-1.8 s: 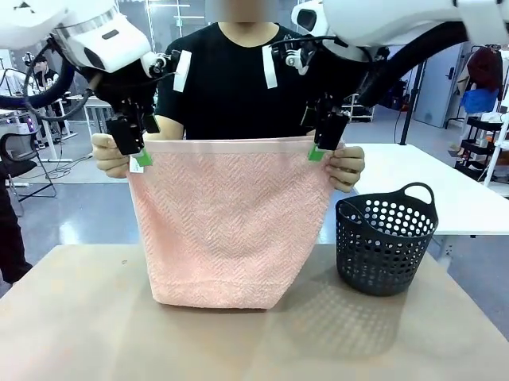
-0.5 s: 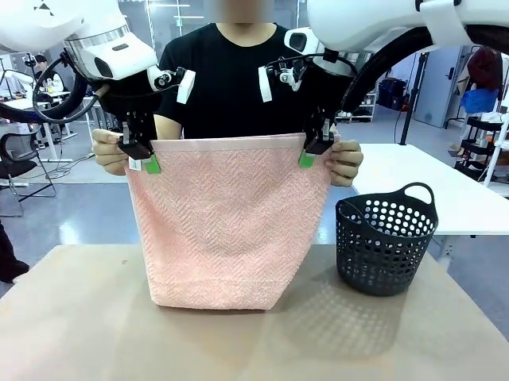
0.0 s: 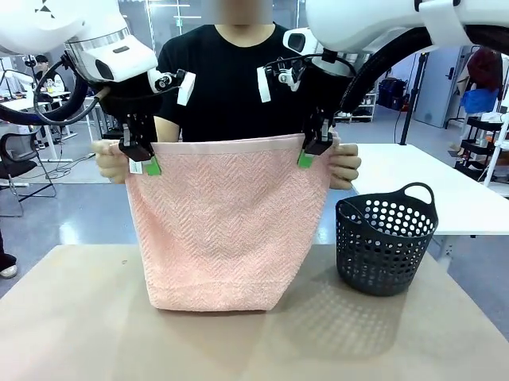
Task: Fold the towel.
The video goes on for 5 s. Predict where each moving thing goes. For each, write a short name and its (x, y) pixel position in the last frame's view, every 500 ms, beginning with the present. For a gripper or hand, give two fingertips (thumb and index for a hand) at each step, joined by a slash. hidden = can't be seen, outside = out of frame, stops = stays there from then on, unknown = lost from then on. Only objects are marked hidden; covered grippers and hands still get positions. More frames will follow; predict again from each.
pink towel: (225, 218) (222, 218) (222, 217) (224, 208) (225, 202) (225, 197) (222, 194) (222, 189) (222, 187) (224, 192) (226, 188)
hand on the left: (121, 146)/(129, 153) (165, 241)/(164, 260) (168, 260)/(165, 274) (176, 246)/(175, 261) (175, 234)/(176, 250) (171, 224)/(173, 240) (167, 207)/(169, 221) (150, 175)/(152, 187) (126, 140)/(124, 151) (122, 142)/(114, 159) (117, 141)/(126, 155)
hand on the right: (329, 142)/(328, 151) (292, 256)/(293, 272) (291, 256)/(295, 268) (291, 240)/(292, 256) (294, 228)/(294, 244) (296, 220)/(297, 236) (300, 202)/(300, 218) (308, 167)/(307, 181) (313, 141)/(315, 153) (328, 141)/(335, 155) (330, 142)/(323, 152)

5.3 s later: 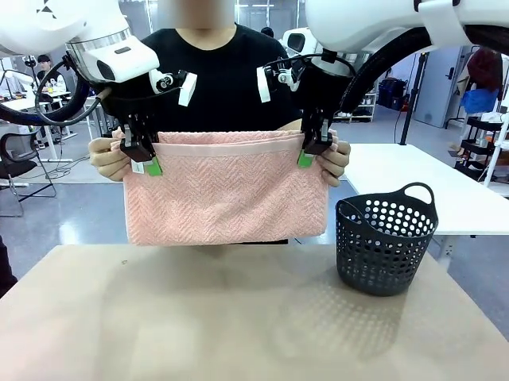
pink towel: (226, 187) (229, 185) (231, 186) (226, 190) (221, 266) (217, 284) (219, 282) (232, 281) (245, 281) (245, 294) (237, 329)
hand on the left: (118, 141)/(128, 155) (123, 141)/(133, 153) (124, 139)/(134, 147) (127, 150)/(137, 161) (148, 253)/(134, 266) (158, 273)/(135, 280) (172, 263)/(151, 266) (199, 246)/(188, 253) (225, 230)/(224, 241) (202, 225)/(200, 233) (174, 238)/(171, 244)
hand on the right: (331, 143)/(321, 152) (332, 144)/(319, 152) (335, 141)/(322, 151) (317, 151)/(307, 164) (292, 252)/(304, 269) (283, 269)/(295, 280) (279, 263)/(289, 268) (275, 260)/(288, 269) (271, 257)/(288, 269) (265, 269)/(284, 282) (260, 299)/(280, 311)
robot's left gripper: (158, 174)/(159, 173) (153, 174)/(161, 155) (135, 126)/(139, 102) (8, 93)/(1, 83) outside outside stops
robot's right gripper: (302, 163)/(302, 165) (302, 140)/(305, 163) (328, 78)/(326, 105) (442, 68)/(429, 86) (480, 96)/(455, 108) (484, 92)/(459, 104) stops

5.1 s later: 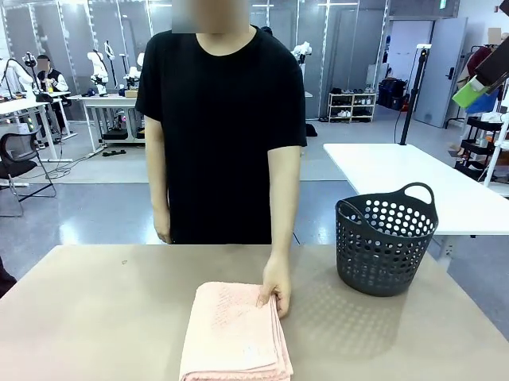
black perforated basket: (384, 242) (384, 242) (384, 242) (384, 241) (361, 189) (374, 149) (390, 147) (396, 152) stops
hand on the left: (172, 240)/(169, 246) (170, 246)/(165, 254) (176, 248)/(170, 258) (196, 249)/(190, 258) (260, 235)/(248, 243) (311, 224)/(296, 229) (324, 219)/(309, 225) (325, 218)/(310, 222) (329, 219)/(314, 224) (332, 220)/(317, 225) (334, 227)/(319, 233)
hand on the right: (259, 305)/(279, 316) (273, 270)/(278, 277) (299, 239)/(304, 244) (336, 206)/(345, 209) (328, 157)/(333, 162) (342, 135)/(345, 144) (367, 130)/(365, 141) (379, 131)/(372, 145) outside outside outside
robot's left gripper: outside outside outside outside (39, 137)/(23, 140) (114, 190)/(97, 202) (136, 230)/(120, 248) (156, 259)/(142, 278) (180, 276)/(164, 297) (191, 287)/(175, 309) (204, 293)/(188, 315)

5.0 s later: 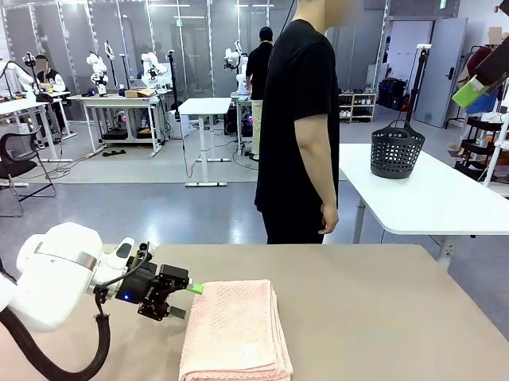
pink towel: (235, 334) (235, 334) (237, 334) (239, 334) (238, 334) (226, 332) (165, 326) (104, 320) (63, 316) (57, 315) (56, 318)
hand on the left: (334, 227)/(319, 233) (336, 232)/(321, 237) (335, 219)/(321, 224) (334, 209)/(321, 214) (337, 216)/(323, 221) stops
robot's left gripper: (204, 293)/(188, 315) (213, 298)/(197, 319) (216, 306)/(205, 321) (213, 311)/(210, 316) (213, 311)/(210, 314) (210, 311)/(208, 314) (162, 299)/(160, 302) (83, 289)/(81, 292) (45, 289)/(42, 291) (40, 285)/(25, 296) (35, 278)/(15, 289)

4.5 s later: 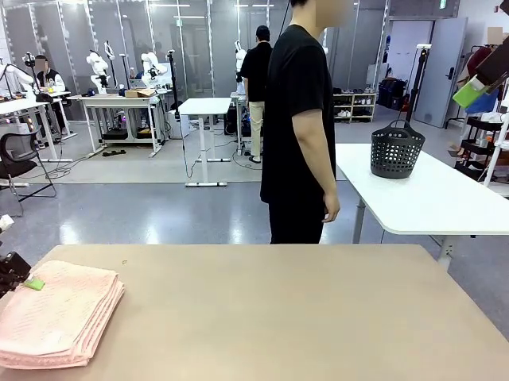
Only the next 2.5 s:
robot's left gripper: (40, 285)/(25, 296) (35, 278)/(15, 289) (34, 281)/(10, 294) stops

